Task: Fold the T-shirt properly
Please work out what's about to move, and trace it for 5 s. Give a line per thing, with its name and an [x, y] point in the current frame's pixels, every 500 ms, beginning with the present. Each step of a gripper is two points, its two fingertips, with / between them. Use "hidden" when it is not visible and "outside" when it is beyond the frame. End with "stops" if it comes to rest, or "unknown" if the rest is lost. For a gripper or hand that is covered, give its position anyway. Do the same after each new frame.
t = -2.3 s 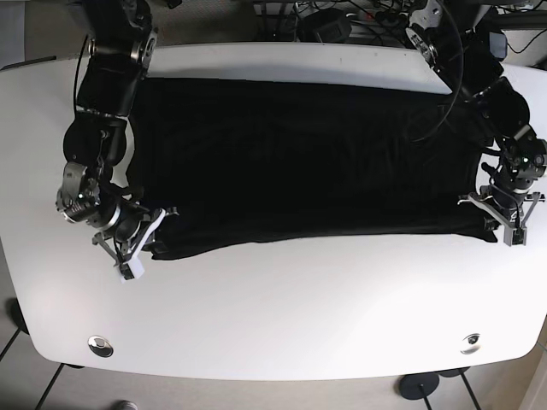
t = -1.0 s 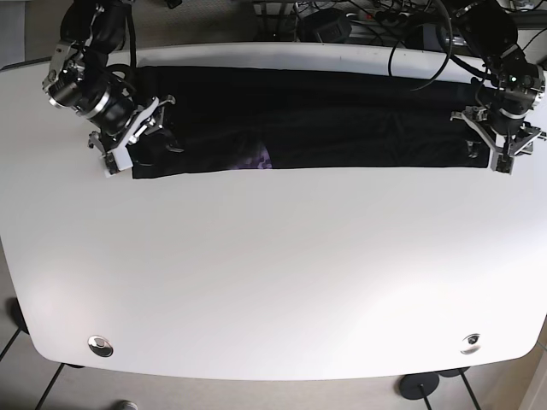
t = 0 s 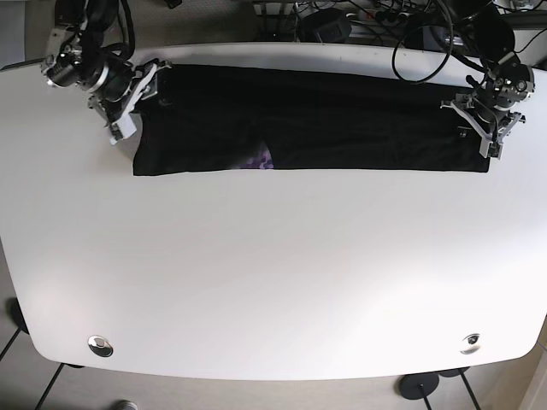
black T-shirt with orange sun print: [308, 121] [308, 121] [305, 162] [302, 165] [301, 165] [286, 166] [254, 170] [255, 169] [255, 168] [257, 168] [263, 170]
robot's left gripper: [479, 140]/[462, 137] [479, 140]/[462, 137] [472, 169]/[456, 169] [508, 175]/[479, 180] [464, 173]/[462, 174] [392, 187]/[389, 186] [327, 198]/[318, 195] [313, 220]/[284, 209] [388, 179]/[385, 178] [386, 177]/[383, 177] [353, 175]/[350, 175]
robot's right gripper: [173, 103]/[153, 110] [191, 103]/[187, 105] [174, 144]/[171, 145] [171, 149]/[167, 150] [174, 149]/[170, 150] [176, 149]/[172, 150] [176, 149]/[172, 150] [177, 179]/[174, 180] [126, 171]/[105, 160] [171, 171]/[157, 164] [191, 191]/[188, 192]

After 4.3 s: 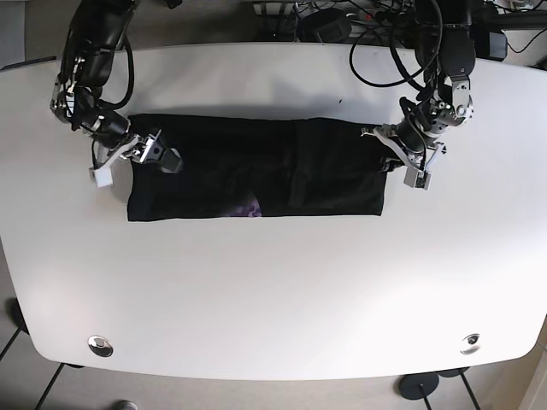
black T-shirt with orange sun print: [256, 167] [261, 170] [267, 172] [271, 169] [272, 166] [273, 166] [275, 167] [281, 174] [295, 188] [308, 195] [323, 199]
robot's left gripper: [387, 177]/[383, 176] [370, 175]/[366, 174] [327, 172]/[323, 171] [327, 180]/[324, 179] [485, 174]/[482, 174] [454, 168]/[450, 168] [314, 164]/[311, 161] [322, 139]/[318, 138] [354, 213]/[351, 212] [376, 273]/[361, 269] [328, 244]/[299, 240]
robot's right gripper: [171, 171]/[149, 163] [166, 186]/[164, 185] [273, 175]/[269, 177] [311, 162]/[276, 188] [277, 162]/[249, 173] [327, 198]/[310, 207] [221, 244]/[212, 246] [221, 223]/[216, 225] [221, 188]/[215, 190] [261, 167]/[256, 169] [246, 174]/[240, 177]

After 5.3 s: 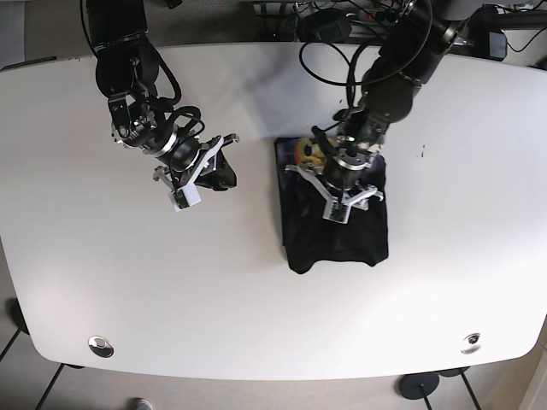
black T-shirt with orange sun print: [333, 202] [458, 166] [533, 144] stops
plain black T-shirt: hidden hidden hidden hidden [217, 374] [259, 275] [259, 275] [263, 251] [272, 199] [281, 173] [281, 173]
robot's left gripper: [344, 223]/[317, 215] [503, 188]/[482, 183] outside/[545, 164] [480, 207]/[457, 189] [383, 167]/[354, 154] [395, 176]/[363, 170] [399, 188]/[361, 181] [401, 183]/[364, 176] [405, 200]/[369, 193] [434, 195]/[399, 190] [474, 195]/[439, 195]
robot's right gripper: [231, 186]/[225, 189] [235, 188]/[229, 191] [238, 183]/[231, 186] [224, 174]/[217, 177] [217, 144]/[210, 146] [203, 151]/[197, 154] [223, 257]/[186, 272] [230, 235]/[227, 237] [266, 133]/[263, 136] [267, 156]/[235, 178] [240, 221]/[206, 236]

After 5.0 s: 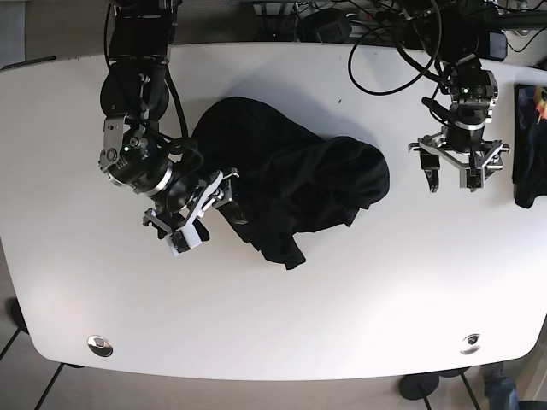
black T-shirt with orange sun print: [533, 144] [533, 144] [534, 177] [535, 209] [538, 280] hidden hidden hidden hidden hidden hidden
plain black T-shirt: [281, 173] [281, 173] [281, 173] [281, 173] [275, 188] [284, 241] [284, 248] [284, 248] [280, 233] [275, 199] [276, 184]
robot's left gripper: [474, 195]/[439, 195] [471, 192]/[437, 192] [471, 191]/[436, 191] [472, 191]/[438, 191] [445, 193]/[409, 187] [393, 160]/[367, 150] [389, 164]/[362, 155] [392, 162]/[367, 154] [425, 176]/[399, 170] [448, 171]/[422, 168] [450, 171]/[425, 167]
robot's right gripper: [240, 221]/[206, 236] [286, 184]/[256, 206] [311, 150]/[285, 176] [302, 163]/[298, 166] [298, 282]/[296, 283] outside [300, 405]/outside [274, 208]/[235, 235] [251, 176]/[248, 178] [258, 93]/[241, 105] [276, 196]/[248, 219]

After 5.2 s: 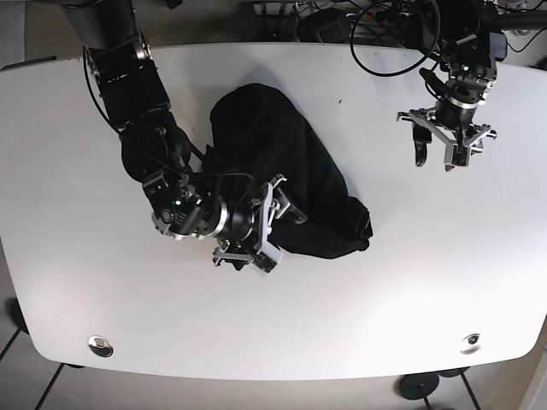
plain black T-shirt: [277, 178] [273, 201] [269, 224] [259, 274] [261, 326] [288, 324] [282, 326] [277, 328] [281, 331] [285, 335] [290, 321]
robot's left gripper: [450, 172]/[425, 167] [449, 166]/[424, 162] [449, 166]/[424, 162] [449, 166]/[423, 162] [388, 207]/[362, 199] [291, 231]/[267, 221] [315, 212]/[282, 201] [285, 243]/[254, 234] [270, 259]/[239, 249] [266, 277]/[261, 275] [264, 258]/[263, 258]
robot's right gripper: [301, 219]/[275, 246] [316, 218]/[287, 250] [289, 263]/[287, 265] outside outside outside outside outside outside outside outside

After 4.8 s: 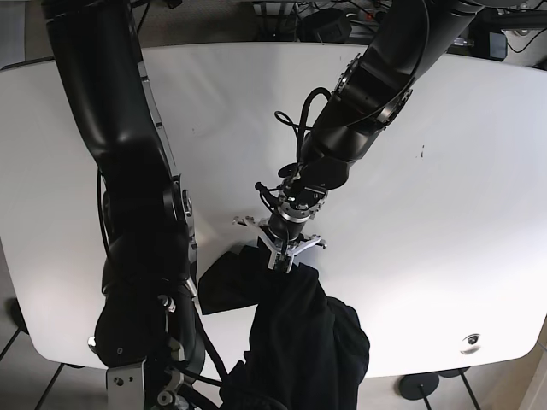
plain black T-shirt: [291, 333] [289, 303] [325, 261] [352, 322] [350, 308] [329, 246] [308, 183] [302, 170] [299, 169] [297, 165] [297, 165]
robot's left gripper: [270, 273]/[268, 273] [300, 213]/[298, 213] [451, 226]/[449, 225] outside outside [510, 183]/[509, 183] [494, 112]/[493, 112] [489, 107]/[487, 106] [491, 119]/[490, 118] stops
robot's right gripper: outside outside outside outside outside [120, 217]/[117, 218] [115, 129]/[113, 129] [106, 125]/[104, 124] [113, 128]/[111, 128] [107, 123]/[84, 113] [136, 112]/[115, 104]

